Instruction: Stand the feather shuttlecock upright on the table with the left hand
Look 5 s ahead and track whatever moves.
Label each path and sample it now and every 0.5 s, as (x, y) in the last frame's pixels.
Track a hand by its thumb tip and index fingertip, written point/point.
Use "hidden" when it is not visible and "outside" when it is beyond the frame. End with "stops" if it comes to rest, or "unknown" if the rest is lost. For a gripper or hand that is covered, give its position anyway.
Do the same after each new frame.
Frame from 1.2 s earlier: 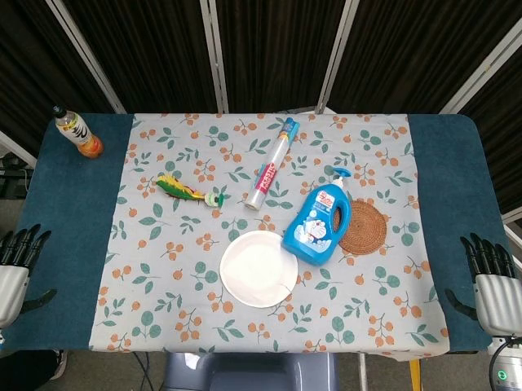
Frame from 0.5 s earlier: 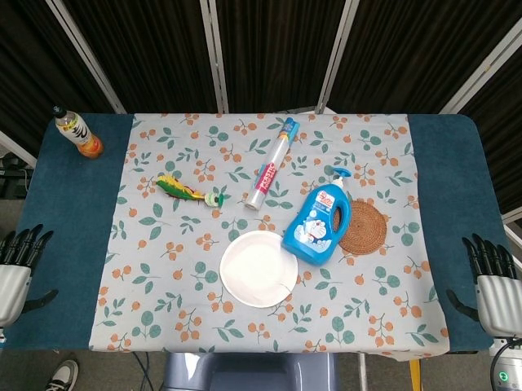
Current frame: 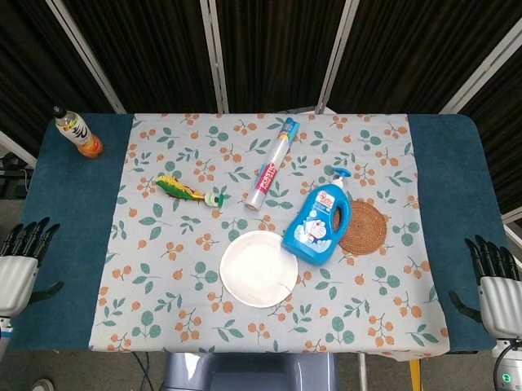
colorful feather shuttlecock: (189, 191) (189, 191) (189, 191) (189, 191) (189, 191) (189, 191) (189, 192) (189, 194) (191, 192) (185, 183) (174, 196)
left robot hand: (63, 283)/(59, 225) (85, 229)/(87, 192) (112, 191)/(114, 170) (137, 184)/(140, 168) (152, 185)/(153, 171) (163, 186)/(164, 173) (169, 187)/(170, 176) (170, 187)/(170, 178) (172, 183)/(174, 175) (180, 175)/(182, 169) (177, 187)/(180, 182)

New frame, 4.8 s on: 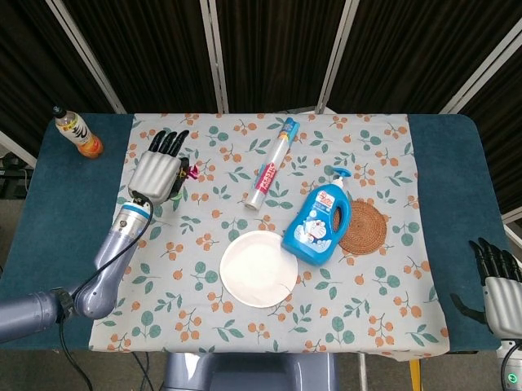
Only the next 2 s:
colorful feather shuttlecock: (178, 177) (171, 217) (171, 236) (172, 241) (182, 237)
left robot hand: (184, 171)/(187, 167) (170, 204)/(173, 198) (168, 227)/(172, 222) (170, 235)/(174, 227) (170, 228)/(183, 192)

